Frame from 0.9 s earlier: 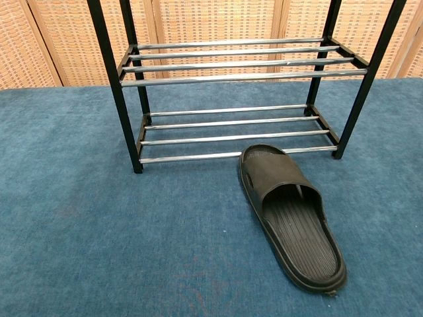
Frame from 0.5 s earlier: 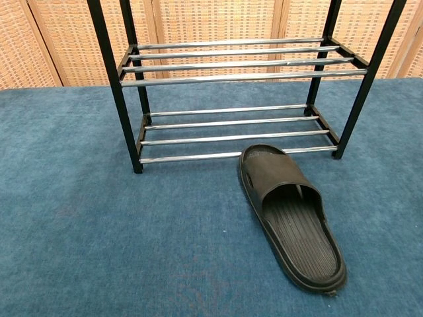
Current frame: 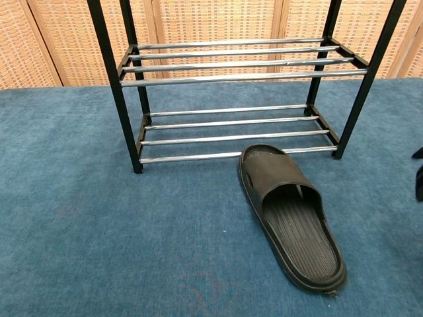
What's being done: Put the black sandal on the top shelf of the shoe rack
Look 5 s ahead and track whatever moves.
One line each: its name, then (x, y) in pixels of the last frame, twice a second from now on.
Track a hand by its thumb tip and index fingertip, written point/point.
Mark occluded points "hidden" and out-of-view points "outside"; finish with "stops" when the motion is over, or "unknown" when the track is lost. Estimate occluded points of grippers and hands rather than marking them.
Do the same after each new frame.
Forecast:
black sandal: (291, 217) (291, 217) (284, 218) (258, 219) (252, 219) (249, 219) (249, 219) (252, 220) (269, 219) (310, 190) (320, 150)
five-fingered robot hand: (422, 221)/(420, 199) (406, 266)/(375, 248) (360, 282)/(334, 264) (309, 291)/(278, 261) (291, 282)/(219, 241) (279, 272)/(184, 233) (283, 262)/(192, 237) (291, 264)/(207, 243) (300, 263)/(224, 243) (345, 234)/(266, 216) (366, 196)/(276, 182)

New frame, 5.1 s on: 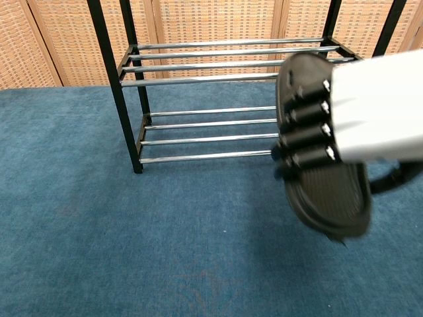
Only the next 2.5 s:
black sandal: (323, 142) (287, 68) (274, 46) stops
five-fingered robot hand: (370, 188)/(278, 175) (316, 110)/(239, 90) (297, 76)/(233, 57) (306, 71)/(224, 48) (317, 78)/(224, 52) (387, 103)/(300, 44)

